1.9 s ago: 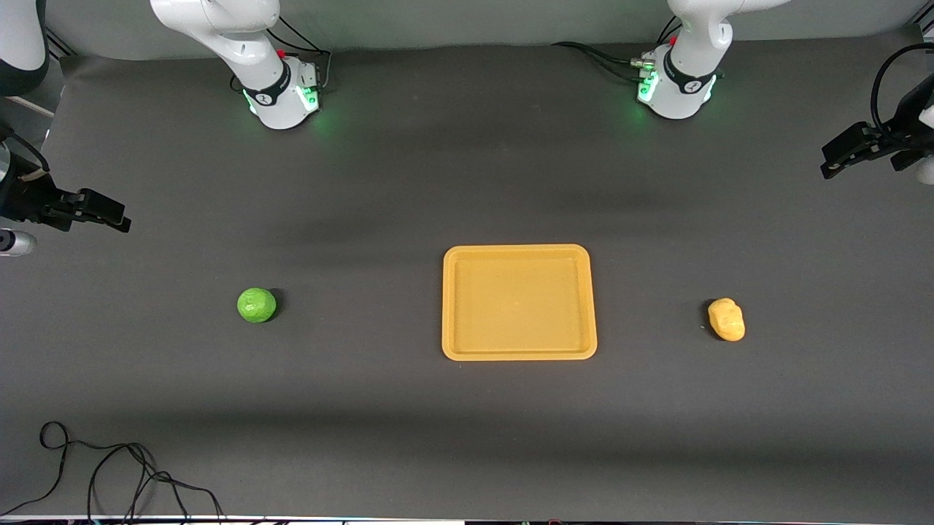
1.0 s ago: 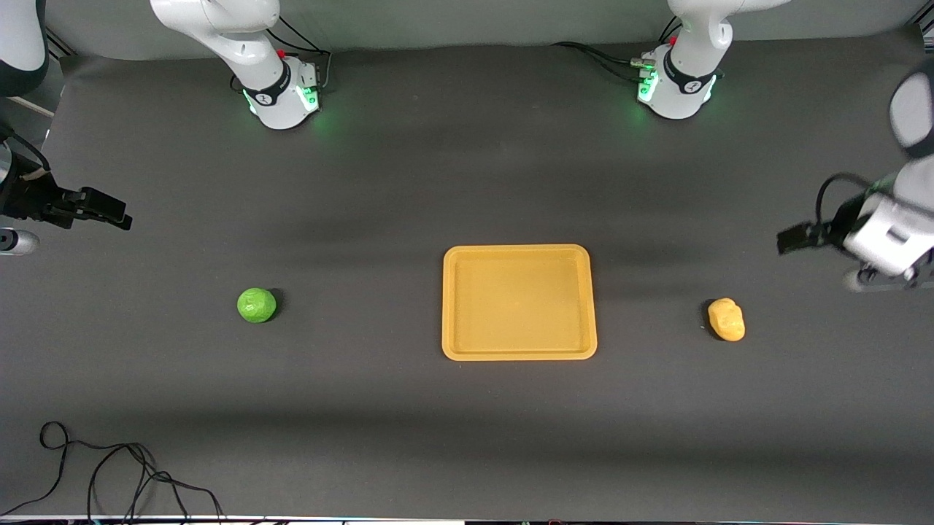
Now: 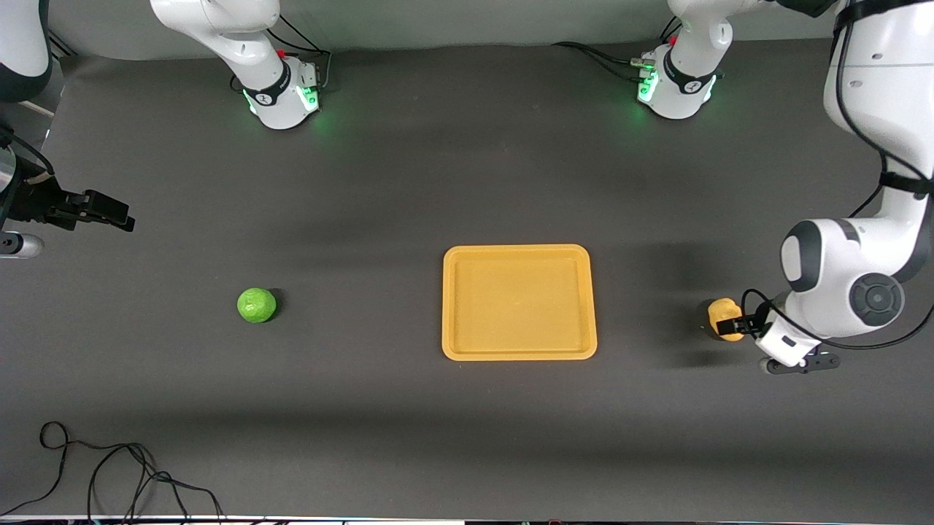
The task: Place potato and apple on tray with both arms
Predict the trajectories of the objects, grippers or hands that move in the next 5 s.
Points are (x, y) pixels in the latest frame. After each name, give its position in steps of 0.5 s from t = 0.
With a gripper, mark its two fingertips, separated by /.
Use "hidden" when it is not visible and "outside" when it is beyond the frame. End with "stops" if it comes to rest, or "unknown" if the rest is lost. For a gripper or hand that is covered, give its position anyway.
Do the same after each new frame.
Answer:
yellow potato: (727, 319) (724, 314) (719, 310) (712, 311) hidden hidden hidden hidden hidden (569, 290) (569, 290)
green apple: (257, 305) (257, 305) (257, 305) (257, 305) (257, 305) (257, 305) (257, 305) (257, 305) (257, 305) (251, 302) (220, 288)
robot's left gripper: (723, 330)/(764, 325) (716, 325)/(749, 319) (714, 317)/(740, 313) (662, 294)/(692, 299) (583, 296)/(608, 300) (558, 291)/(582, 294) (551, 291)/(587, 295) (574, 292)/(620, 292) (728, 280)/(783, 272) (777, 231)/(837, 220) (809, 201)/(871, 191)
robot's right gripper: (77, 225)/(130, 226) (79, 228)/(132, 229) (80, 230)/(133, 231) (80, 230)/(133, 231) (80, 230)/(133, 231) (93, 233)/(147, 232) (127, 245)/(178, 242) (181, 273)/(225, 270) (221, 308)/(260, 307) (239, 309)/(274, 308) (238, 307)/(266, 306)

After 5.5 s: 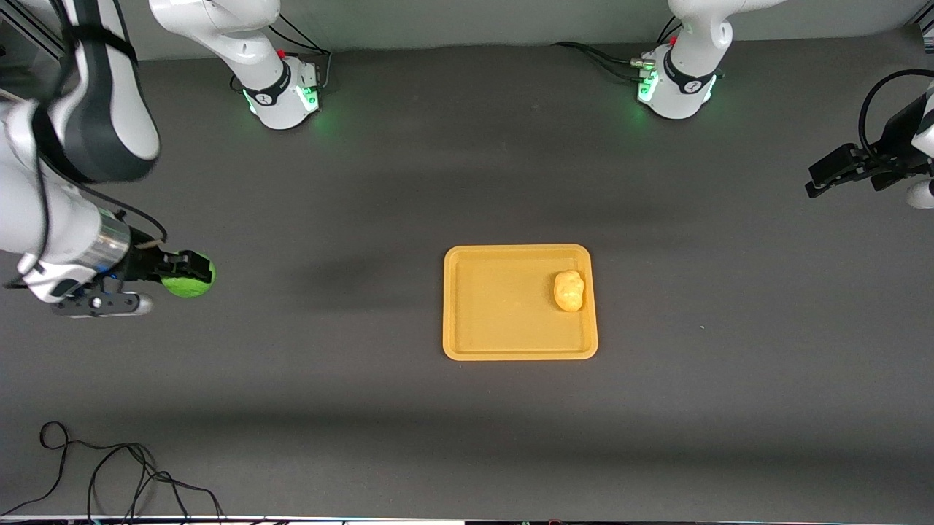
green apple: (188, 274) (346, 260) (467, 263) (508, 287) (505, 302) stops
robot's right gripper: (172, 280)/(208, 278) (318, 260)/(357, 261) (467, 263)/(503, 265) (492, 298)/(523, 298) (492, 304)/(522, 304) (487, 306)/(523, 307) (472, 282)/(516, 285) (332, 263)/(388, 268) (160, 237)/(218, 236) (71, 231)/(127, 231) (65, 231)/(122, 231)

